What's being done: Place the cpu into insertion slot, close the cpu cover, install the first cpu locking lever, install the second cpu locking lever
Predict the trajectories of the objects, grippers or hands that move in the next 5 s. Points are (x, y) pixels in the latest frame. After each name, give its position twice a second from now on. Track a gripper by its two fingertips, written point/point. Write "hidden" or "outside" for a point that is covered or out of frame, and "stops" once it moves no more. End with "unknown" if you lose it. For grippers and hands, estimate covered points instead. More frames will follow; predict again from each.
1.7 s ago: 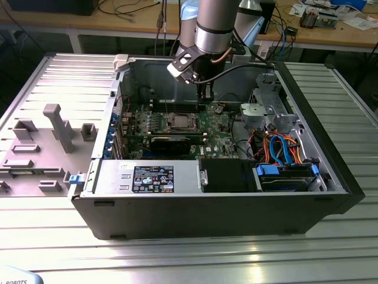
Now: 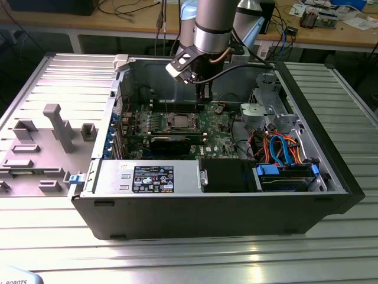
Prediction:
metal CPU socket cover: (196, 115) (195, 115) (194, 115) (194, 115) (193, 115) (192, 115) (191, 115) (190, 115) (188, 116) stops
gripper: (200, 110)/(200, 109) (198, 110)/(198, 110) (196, 110)/(196, 110) (196, 110)/(196, 110) (196, 110)/(196, 110) (194, 110)/(194, 110) (193, 111)/(193, 111) (189, 112)/(189, 112) (184, 115)/(184, 115) stops

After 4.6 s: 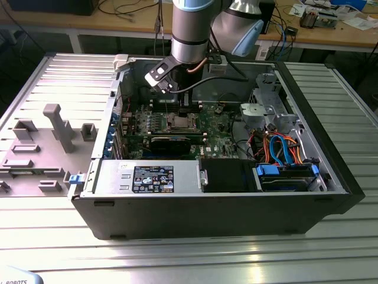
gripper: (183, 116)/(183, 116) (183, 116)/(183, 116) (183, 116)/(183, 116) (183, 116)/(183, 116) (182, 116)/(182, 116) (182, 116)/(182, 116) (183, 116)/(182, 116) (182, 117)/(182, 116) (181, 117)/(181, 117) (178, 118)/(178, 118) (175, 119)/(175, 118)

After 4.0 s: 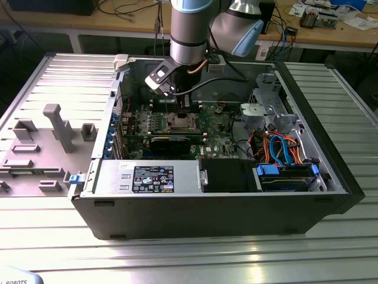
gripper: (181, 117)/(181, 117) (178, 118)/(178, 118) (175, 119)/(175, 118) stops

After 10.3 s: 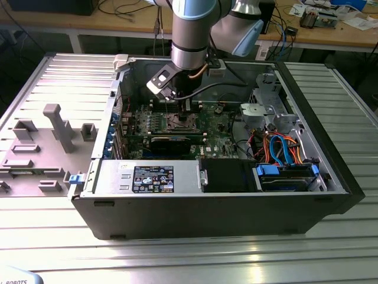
gripper: (182, 120)/(182, 120) (183, 117)/(182, 117) (183, 114)/(183, 114) (183, 112)/(183, 112) (183, 109)/(183, 108) stops

